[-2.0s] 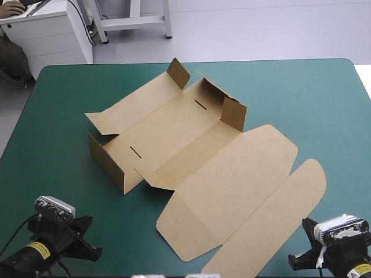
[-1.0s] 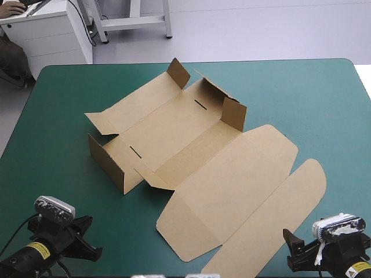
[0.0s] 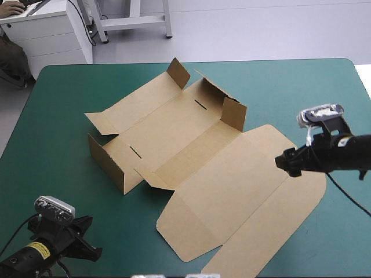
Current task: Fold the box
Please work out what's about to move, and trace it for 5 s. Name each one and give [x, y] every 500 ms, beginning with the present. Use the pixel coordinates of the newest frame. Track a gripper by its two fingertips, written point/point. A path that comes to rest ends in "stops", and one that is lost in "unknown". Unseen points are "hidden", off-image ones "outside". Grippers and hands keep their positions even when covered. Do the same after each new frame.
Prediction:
brown cardboard box: [209, 167] [209, 167] [209, 167] [209, 167] [205, 167] [200, 169] [195, 170] [195, 174] [195, 178] stops
left gripper: [91, 218]/[101, 250] [91, 218]/[101, 250] [91, 218]/[101, 250] [91, 218]/[101, 250] [91, 218]/[101, 250] [88, 212]/[98, 247] [83, 200]/[91, 241] [82, 199]/[91, 241] [82, 199]/[91, 241] [82, 198]/[91, 240] [86, 189]/[97, 223]
right gripper: [288, 170]/[276, 159] [265, 135]/[253, 129] [244, 108]/[233, 106] [237, 115]/[228, 112] [229, 118]/[222, 114] [219, 120]/[211, 112] [208, 124]/[195, 110] [208, 121]/[196, 112] [210, 114]/[203, 110] [223, 88]/[222, 84] [253, 96]/[253, 92]

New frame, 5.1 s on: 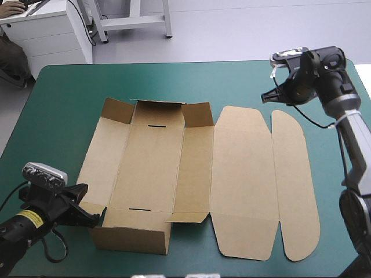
brown cardboard box: [195, 178] [195, 178] [195, 178] [195, 178] [195, 178] [195, 178] [195, 178] [195, 178] [199, 178] [202, 176] [200, 171]
left gripper: [87, 186]/[99, 218] [94, 158]/[108, 181] [91, 138]/[109, 153] [86, 134]/[89, 137] [59, 121]/[50, 133] [71, 134]/[50, 149] [91, 151]/[70, 161] [110, 168]/[90, 172] [115, 177]/[100, 178] [113, 179]/[106, 179] [113, 164]/[108, 163]
right gripper: [263, 101]/[262, 96] [283, 147]/[281, 142] [300, 210]/[298, 203] [308, 238]/[305, 231] [307, 239]/[304, 232] [306, 239]/[306, 229] [305, 238]/[311, 220] [303, 236]/[316, 211] stops

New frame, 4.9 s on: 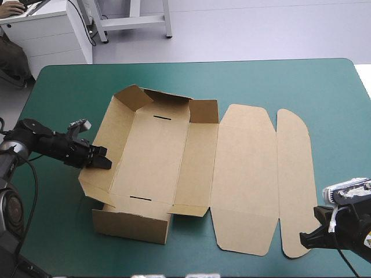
brown cardboard box: [199, 171] [205, 171] [211, 172] [216, 183] [213, 191] [208, 194] [204, 196] stops
left gripper: [111, 165]/[106, 164] [130, 154]/[125, 154] [149, 143]/[144, 143] [165, 144]/[151, 88] [164, 159]/[162, 83] [164, 164]/[162, 92] [165, 166]/[158, 99] stops
right gripper: [301, 236]/[315, 209] [301, 236]/[315, 209] [301, 236]/[315, 209] [301, 236]/[315, 209] [301, 236]/[315, 209] [302, 232]/[315, 204] [303, 226]/[314, 199] [302, 175]/[295, 156] [281, 115]/[275, 101] [260, 85]/[258, 74] [260, 97]/[259, 85]

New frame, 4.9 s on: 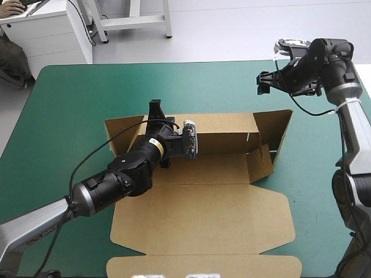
brown cardboard box: [203, 196] [202, 196] [201, 196] [200, 196] [200, 196] [198, 195] [197, 195] [198, 195] [227, 186] stops
left gripper: [165, 167]/[155, 101] [165, 167]/[155, 101] [165, 167]/[155, 101] [164, 167]/[154, 101] [163, 166]/[154, 100] [162, 166]/[152, 100] [162, 167]/[150, 101] [168, 170]/[153, 102] [197, 196]/[196, 123] [171, 164]/[146, 95] [126, 127]/[106, 86]
right gripper: [259, 91]/[258, 78] [262, 114]/[262, 103] [266, 133]/[264, 123] [264, 161]/[256, 152] [250, 166]/[239, 158] [236, 161]/[226, 152] [235, 152]/[235, 137] [236, 150]/[240, 133] [259, 129]/[260, 125] stops

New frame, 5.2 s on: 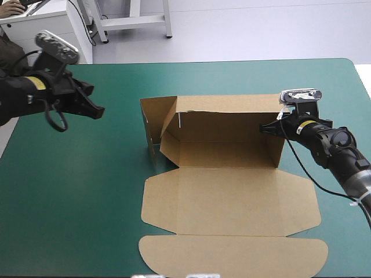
brown cardboard box: [228, 186] [229, 187] [229, 190] [220, 193] [220, 191] [219, 185] [217, 179] [215, 175] [214, 174] [217, 178] [225, 172]
left gripper: [103, 111]/[93, 87] [65, 134]/[44, 104] [81, 166]/[59, 138] [83, 168]/[60, 141] stops
right gripper: [260, 130]/[261, 126] [260, 130]/[262, 126] [262, 134]/[263, 129] [256, 132]/[257, 128] [247, 119]/[247, 115] [242, 114]/[240, 107] [243, 120]/[237, 109] [241, 118]/[236, 106] [236, 121]/[230, 109] [244, 120]/[230, 110] [257, 113]/[244, 103]

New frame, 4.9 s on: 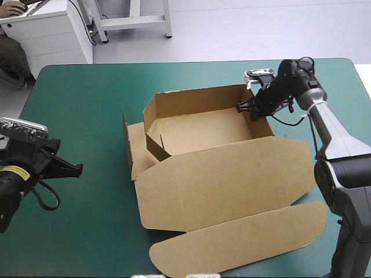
brown cardboard box: [224, 177] [231, 148] [236, 155] [242, 163] [245, 166] [243, 164] [244, 163] [244, 159] [236, 152] [230, 141] [228, 134]
left gripper: [82, 167]/[60, 141] [82, 167]/[60, 141] [93, 166]/[75, 144] [103, 164]/[91, 147] [100, 151]/[101, 141] [124, 141]/[123, 137] [143, 132]/[140, 128] [149, 123]/[146, 117] [155, 119]/[151, 111] [163, 117]/[157, 107] [169, 117]/[173, 104]
right gripper: [252, 119]/[238, 108] [280, 89]/[270, 83] [289, 101]/[283, 96] [297, 114]/[295, 109] [300, 117]/[299, 112] [298, 116]/[297, 111] [295, 112]/[294, 107] [284, 105]/[283, 100] [270, 101]/[268, 95] [258, 95]/[256, 90] [254, 91]/[253, 85]

